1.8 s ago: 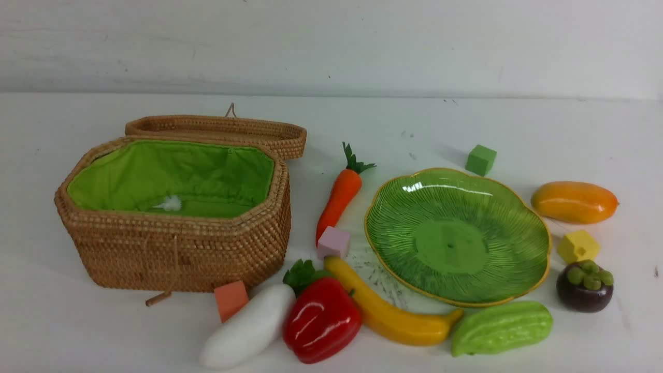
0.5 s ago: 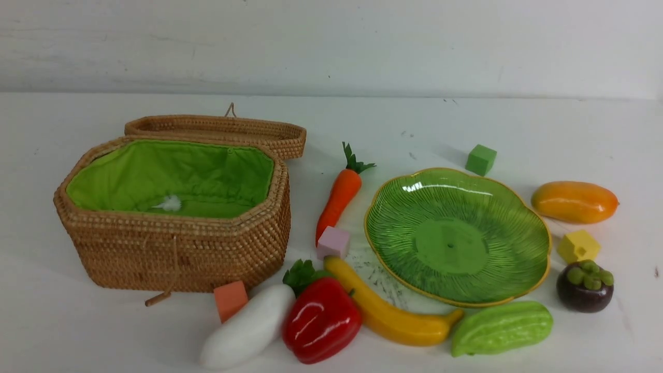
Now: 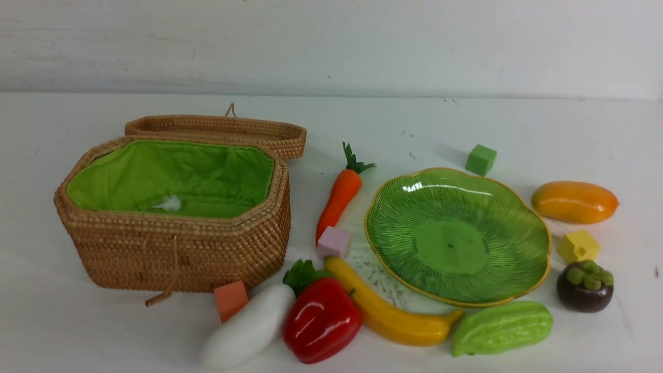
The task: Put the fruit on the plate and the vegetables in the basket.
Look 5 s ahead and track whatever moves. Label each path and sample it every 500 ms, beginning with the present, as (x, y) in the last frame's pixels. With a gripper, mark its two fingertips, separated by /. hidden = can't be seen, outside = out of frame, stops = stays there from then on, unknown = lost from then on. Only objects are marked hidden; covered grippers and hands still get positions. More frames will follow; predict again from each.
white radish with green leaves: (254, 322) (254, 322) (254, 322) (254, 322) (253, 324) (249, 325) (215, 265) (154, 126) (153, 125) (155, 137) (163, 163)
robot's left gripper: outside (71, 315)/(71, 315) (158, 328)/(158, 328) (221, 320)/(225, 324) (240, 308)/(269, 341) (245, 328)/(270, 358) (216, 306)/(245, 339) (118, 93)/(145, 135) (141, 124)/(155, 162) (139, 127)/(154, 168) (145, 134)/(163, 177)

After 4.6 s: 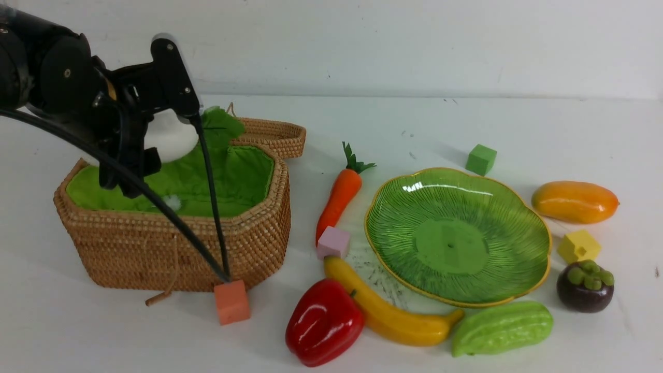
white radish with green leaves: (155, 139) (165, 169) (174, 200) hidden hidden hidden hidden hidden hidden hidden hidden
red bell pepper: (325, 322) (325, 322) (325, 322) (325, 322) (325, 322) (326, 321) (326, 317) (324, 311) (305, 272) (263, 213) (228, 184)
robot's left gripper: (138, 129)/(153, 170) (143, 133)/(161, 177) (175, 123)/(200, 136) (202, 292)/(202, 292) (294, 352)/(297, 355) (305, 310)/(357, 350) (303, 309)/(351, 345) (305, 316)/(343, 348) (277, 290)/(319, 324) (169, 146)/(196, 194) (162, 141)/(178, 184)

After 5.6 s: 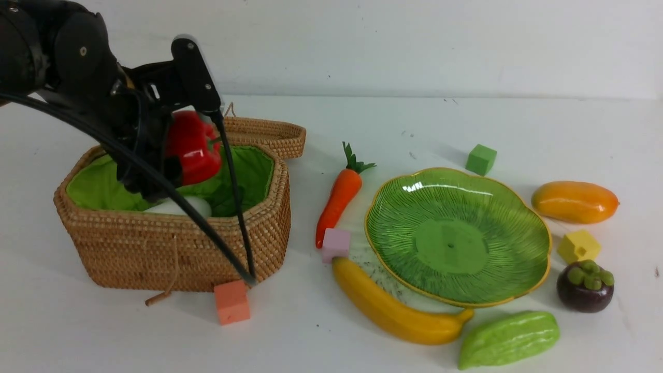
red bell pepper: (185, 149) (196, 178) (223, 199) (229, 203) stops
orange carrot: (341, 195) (341, 195) (341, 195) (341, 195) (341, 195) (341, 195) (341, 195) (343, 192) (343, 168) (319, 84) (245, 123)
robot's left gripper: (158, 139)/(174, 183) (161, 133)/(182, 181) (167, 138)/(190, 178) (259, 218)/(259, 218) (362, 191)/(362, 191) (342, 171)/(368, 183) (326, 199)/(352, 214) (324, 208)/(346, 220) (336, 173)/(354, 181) (280, 75)/(302, 89) (138, 136)/(147, 159)

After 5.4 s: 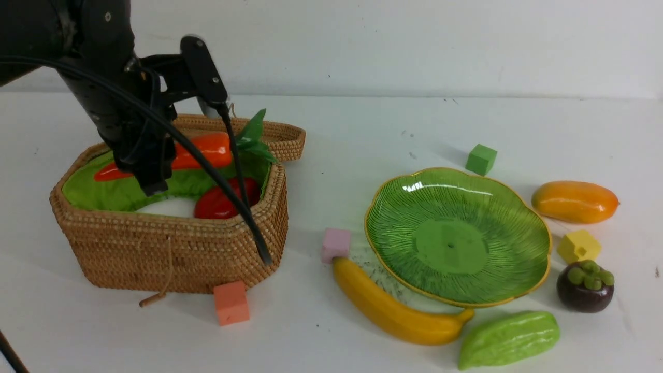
orange carrot: (186, 154) (169, 190) stops
yellow banana: (398, 312) (398, 312) (398, 312) (398, 312) (398, 312) (398, 312) (397, 312) (396, 313) (387, 322) (382, 330) (379, 334)
robot's left gripper: (154, 153)/(161, 174) (137, 124)/(166, 171) (169, 122)/(169, 122) (97, 270)/(97, 270) (92, 241)/(92, 241) (96, 249)/(96, 249) (97, 254)/(97, 254) stops
robot's right gripper: outside outside outside (492, 252)/(494, 251) (394, 314)/(412, 294) (360, 321)/(384, 297) (358, 323)/(382, 299) (360, 323)/(382, 299) (352, 331)/(375, 306) (345, 347)/(375, 320) (353, 350)/(371, 334)

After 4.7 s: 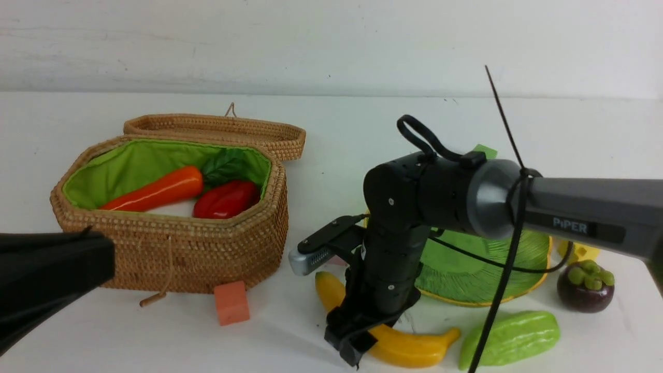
yellow banana: (379, 334) (379, 334) (418, 203) (427, 222) (436, 238) (443, 238) stops
purple mangosteen: (585, 286) (585, 286) (585, 286) (585, 286) (585, 286) (585, 286) (585, 286) (585, 286) (588, 258) (576, 231) (512, 216)
robot's left gripper: (98, 256)/(98, 256) (98, 256)/(98, 256) (126, 249)/(126, 249) (159, 230)/(159, 231) (162, 240)/(162, 241) (166, 266)/(166, 267) (166, 272)/(166, 273) (166, 274)/(167, 275) (166, 274)/(167, 275) (165, 267)/(166, 268) (152, 216)/(153, 217)
robot's right gripper: (346, 357)/(377, 328) (352, 347)/(370, 331) (388, 202)/(413, 193) (419, 211)/(442, 208) (432, 203)/(472, 198) (627, 249)/(642, 250) (578, 249)/(640, 266) (560, 285)/(613, 301) (560, 287)/(608, 299) (537, 218)/(585, 227) (493, 218)/(545, 225)

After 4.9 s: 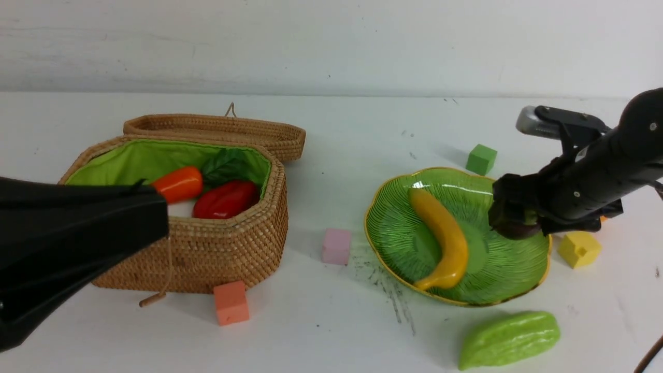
purple mangosteen: (516, 217) (495, 213) (463, 199) (461, 197) stops
light green bitter gourd: (509, 339) (509, 339) (509, 339) (499, 331) (496, 330) (507, 347) (512, 357) (484, 296) (314, 175) (209, 174) (191, 217)
robot's left gripper: (151, 213)/(152, 214) (155, 223)/(156, 225) (163, 255)/(165, 258) (164, 263)/(165, 266) (165, 275)/(167, 278) (165, 274)/(167, 279) (165, 274)/(167, 279) (152, 280)/(155, 285) (98, 196)/(102, 199) (74, 194)/(78, 196) (102, 231)/(107, 235)
robot's right gripper: (494, 217)/(542, 224) (511, 207)/(548, 207) (511, 332)/(516, 317) outside/(497, 326) (502, 360)/(504, 302) outside/(493, 321) outside/(502, 341) (482, 371)/(495, 332) (280, 144)/(311, 124) (182, 143)/(217, 114) (321, 70)/(339, 52)

